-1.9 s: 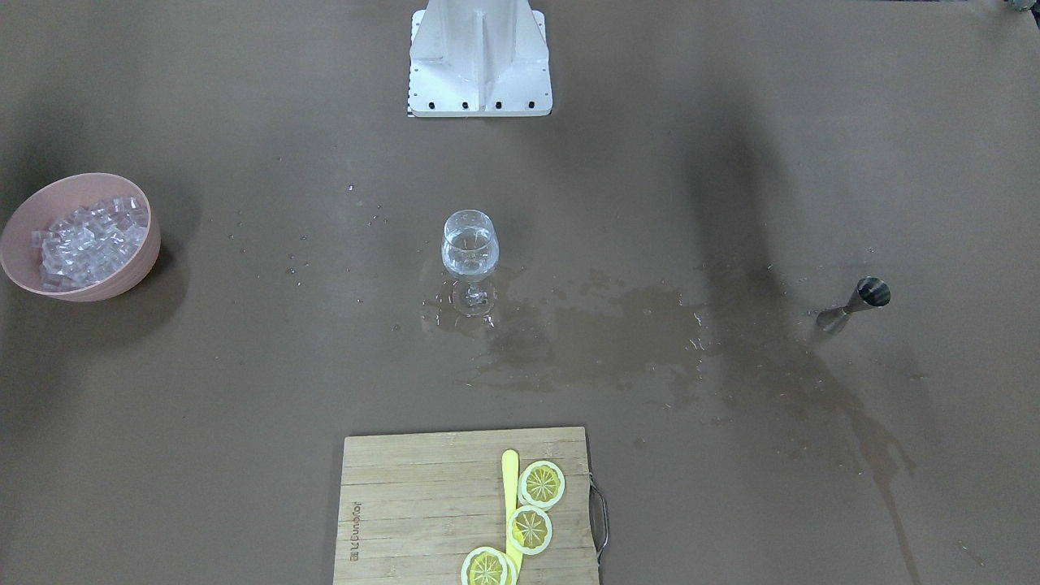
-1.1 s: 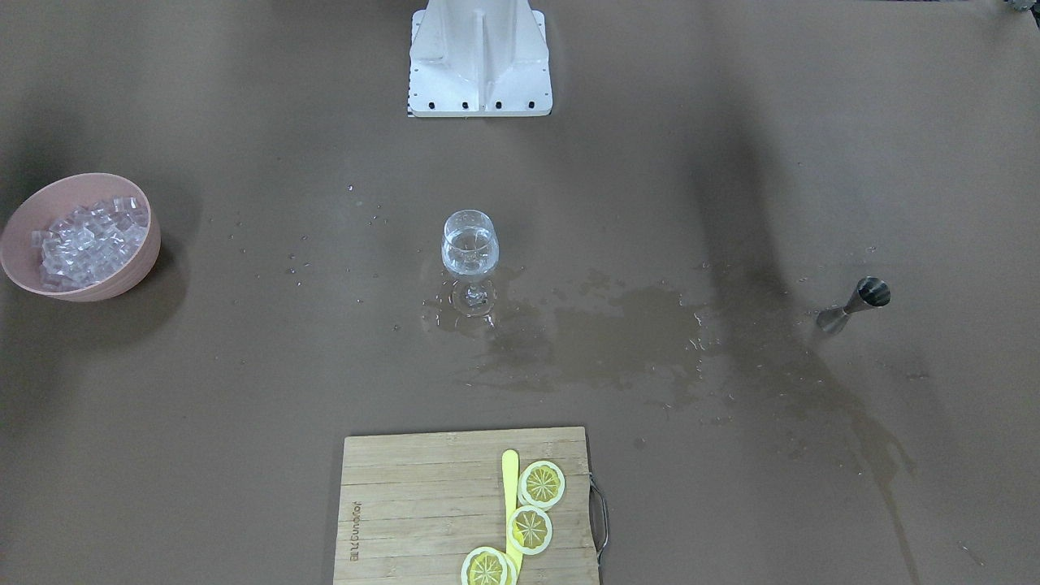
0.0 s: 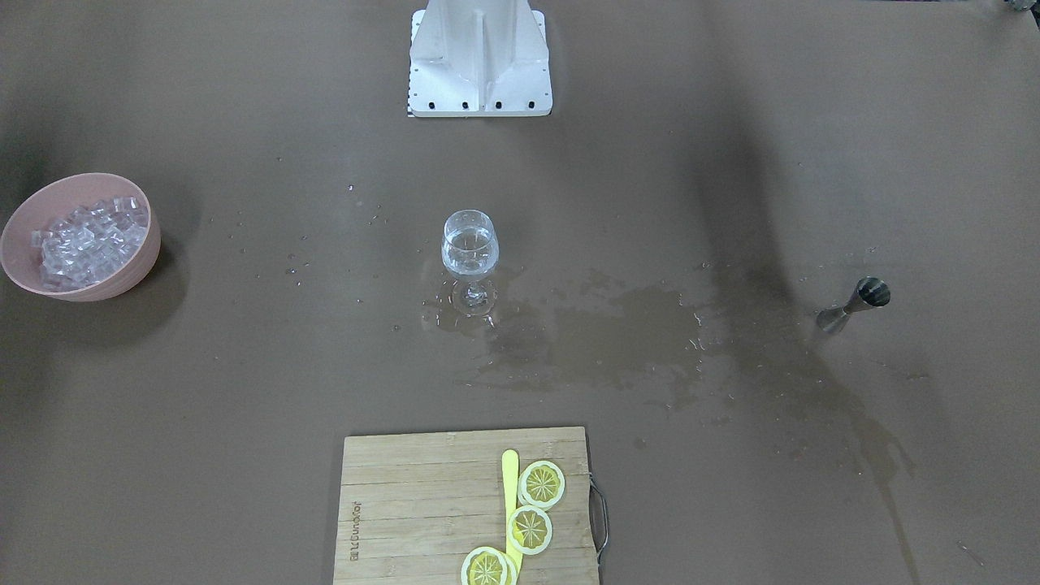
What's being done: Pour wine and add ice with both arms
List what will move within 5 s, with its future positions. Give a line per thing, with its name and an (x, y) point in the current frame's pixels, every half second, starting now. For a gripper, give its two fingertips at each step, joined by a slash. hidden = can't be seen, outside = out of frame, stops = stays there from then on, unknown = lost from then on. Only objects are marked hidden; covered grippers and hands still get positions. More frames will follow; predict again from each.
robot's left gripper: outside outside outside outside/(1005, 238) outside/(989, 245) (1009, 281)/(947, 262) (955, 280)/(898, 257) (920, 282)/(866, 261) (894, 290)/(840, 272) (870, 300)/(815, 286) (868, 308)/(814, 298)

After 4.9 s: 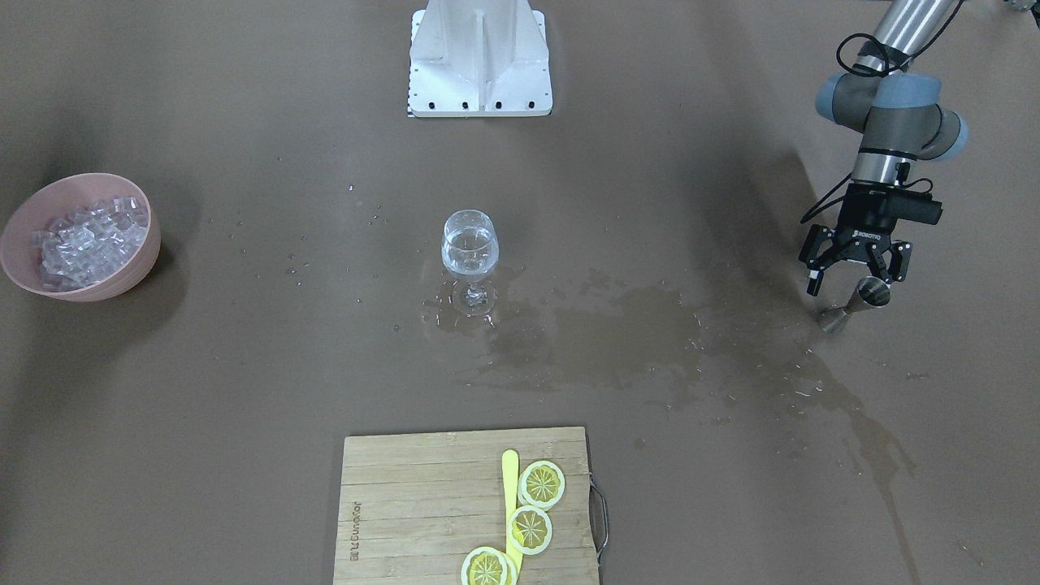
steel jigger: (855, 304) (855, 304) (854, 303) (842, 296) (811, 290) (754, 285) (707, 280) (693, 275) (679, 271) (631, 261) (571, 250)
robot's left gripper: (867, 307)/(813, 297) (877, 320)/(821, 313) (869, 326)/(822, 321) (837, 322)/(824, 319) (789, 308)/(776, 303) (736, 317)/(723, 311) (680, 315)/(667, 307) (663, 312)/(650, 303) (656, 310)/(643, 300) (605, 295)/(591, 287) (564, 288)/(551, 281)

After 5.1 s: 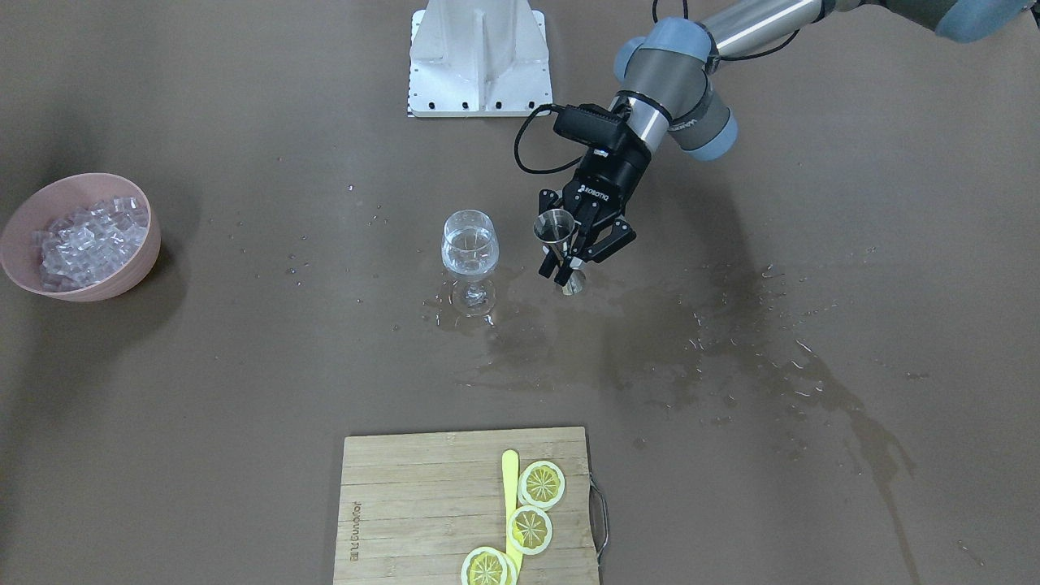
steel jigger: (561, 249) (533, 240) (521, 237) (512, 236) (512, 247) (511, 250) (516, 254) (520, 256) (520, 255) (520, 248) (520, 241)
robot's left gripper: (558, 286)/(545, 279) (533, 276)/(522, 271) (517, 266)/(508, 263) (512, 267)/(504, 265) (511, 274)/(505, 273) (510, 277)/(504, 276) (517, 284)/(513, 284) (518, 286)/(515, 287) (519, 287)/(518, 289) stops

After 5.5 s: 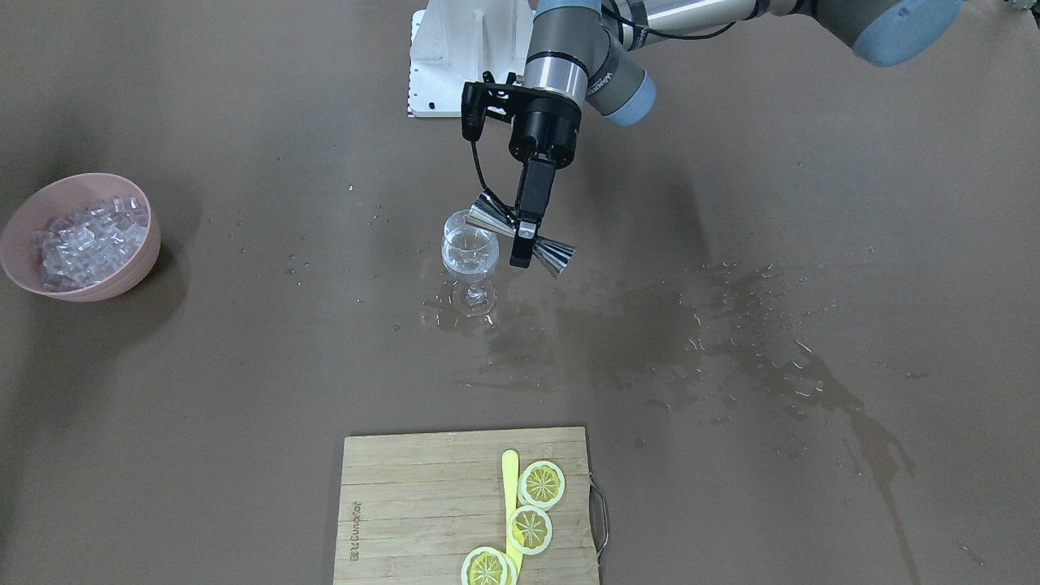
steel jigger: (520, 234) (619, 273) (717, 313) (820, 341) (912, 352) (958, 353) (954, 355) (951, 356) (947, 358) (942, 359) (937, 361)
robot's left gripper: (521, 264)/(519, 269) (572, 290)/(559, 291) (702, 355)/(683, 354) (838, 392)/(821, 392) (933, 380)/(918, 382) (963, 383)/(951, 386) (951, 386)/(939, 389) (946, 383)/(934, 385) (946, 381)/(932, 383) (954, 375)/(920, 382) (955, 355)/(904, 363)

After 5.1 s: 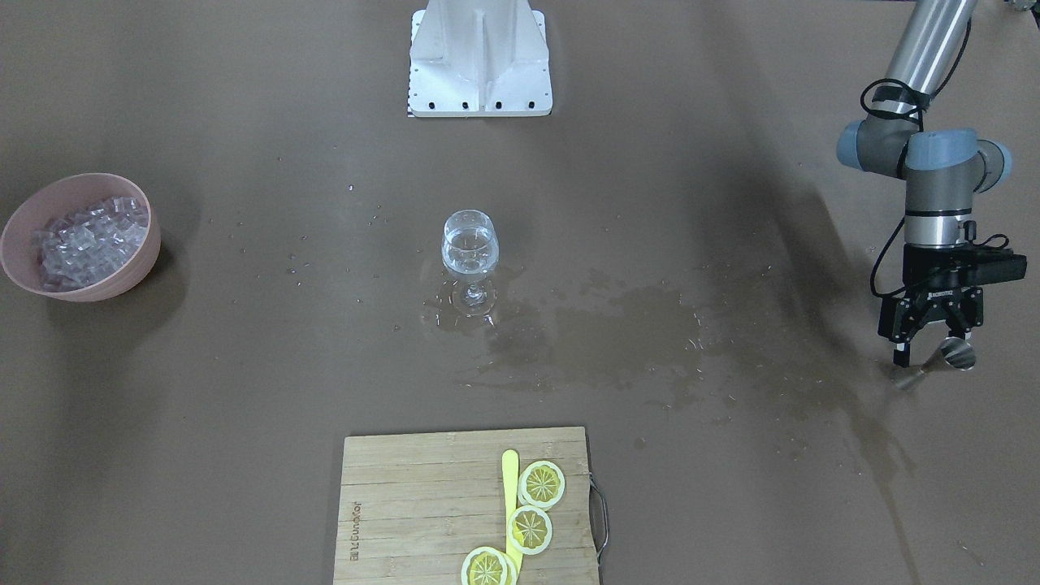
clear ice cube: (85, 237) (85, 237) (85, 237) (85, 237) (85, 237) (85, 237) (85, 237) (85, 237) (85, 237) (101, 236) (179, 230)
robot's left gripper: (955, 351)/(904, 358) (990, 314)/(945, 317) outside/(1007, 267) outside/(1030, 234) outside/(1038, 183) outside/(1026, 166) stops
robot's right gripper: outside outside outside outside outside (18, 276)/outside (87, 214)/(24, 236) (115, 219)/(64, 241) (118, 230)/(76, 249) (105, 239)/(87, 247) (105, 244)/(87, 253)

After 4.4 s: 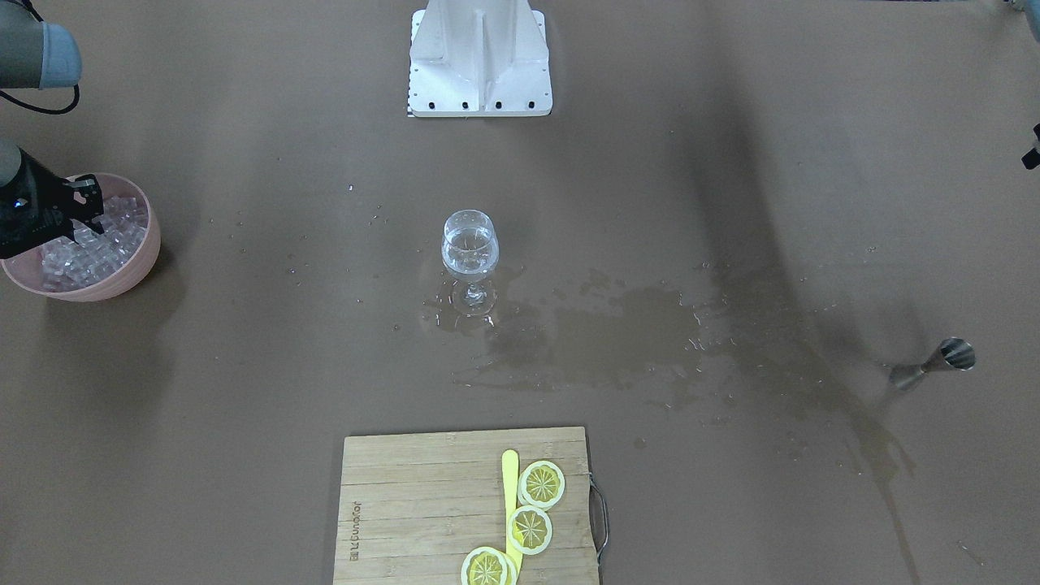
clear ice cube: (85, 237) (163, 231) (241, 225) (319, 229) (396, 242) (470, 254) stops
robot's right gripper: (108, 237)/(83, 248) (102, 244)/(84, 253) (187, 238)/(168, 246) (377, 211)/(359, 218) (464, 212)/(445, 217) (479, 210)/(453, 217) (478, 208)/(423, 221) (307, 243)/(247, 257) (38, 259)/outside outside outside

